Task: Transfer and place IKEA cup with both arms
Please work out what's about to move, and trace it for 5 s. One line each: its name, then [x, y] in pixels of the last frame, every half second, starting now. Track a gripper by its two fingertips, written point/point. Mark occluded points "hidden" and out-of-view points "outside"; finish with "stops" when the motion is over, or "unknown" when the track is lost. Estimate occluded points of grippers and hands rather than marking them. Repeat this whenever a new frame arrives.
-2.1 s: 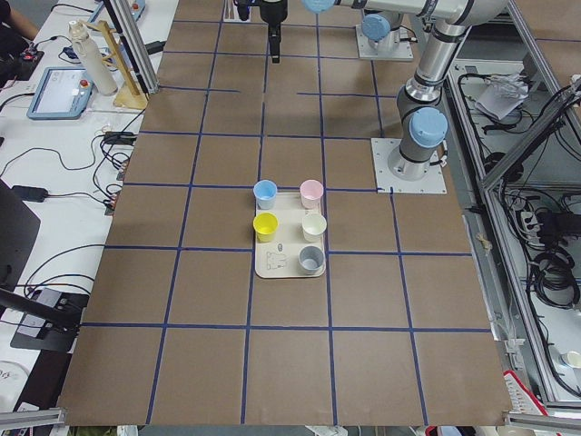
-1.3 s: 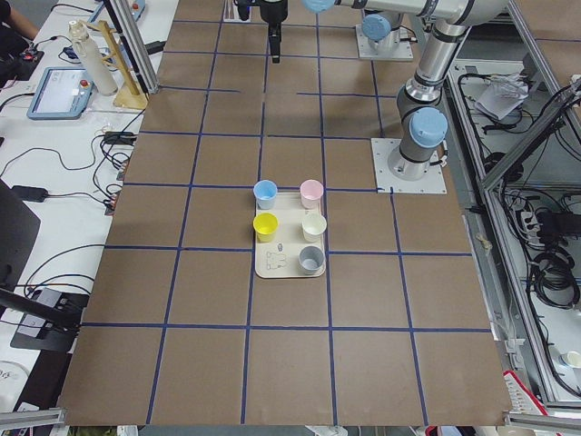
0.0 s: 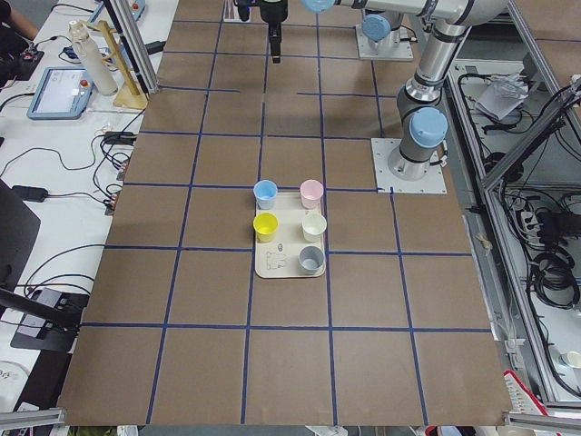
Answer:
robot's left gripper: [276, 63]/[276, 43] [278, 61]/[277, 41] [282, 59]/[280, 36] [285, 46]/[280, 18] [292, 28]/outside [279, 3]/outside [263, 7]/outside [263, 16]/outside [267, 14]/outside outside outside

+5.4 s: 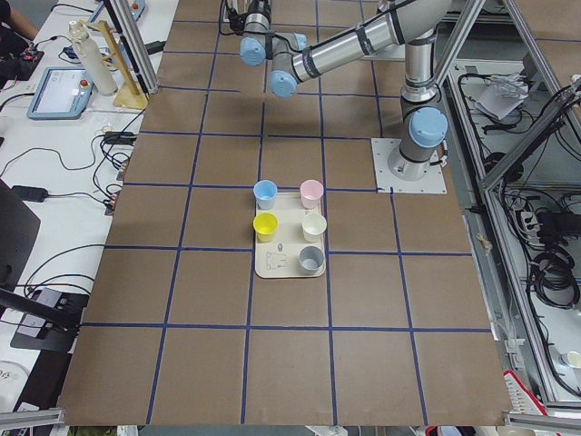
light blue cup: hidden hidden hidden hidden hidden hidden [242, 47] [247, 107] [266, 167] hidden hidden
robot's left gripper: outside outside outside outside outside [252, 5]/[252, 4] [243, 58]/[242, 57] [248, 115]/[248, 114] [266, 173]/[266, 172] [273, 235]/[273, 234] [267, 258]/[268, 257]

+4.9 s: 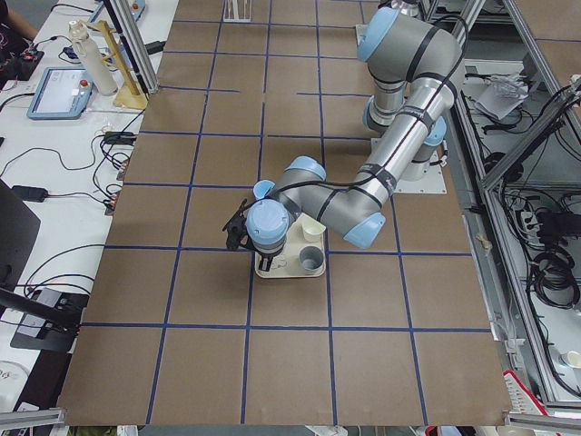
robot's left gripper: [270, 253]/[270, 252] [263, 266]/[264, 265] [262, 269]/[262, 268] [260, 272]/[261, 271] [261, 272]/[261, 271] [261, 274]/[262, 272] [258, 281]/[262, 267] [257, 269]/[263, 242] [244, 192]/[247, 163] [248, 102]/[246, 81] [276, 62]/[274, 45]

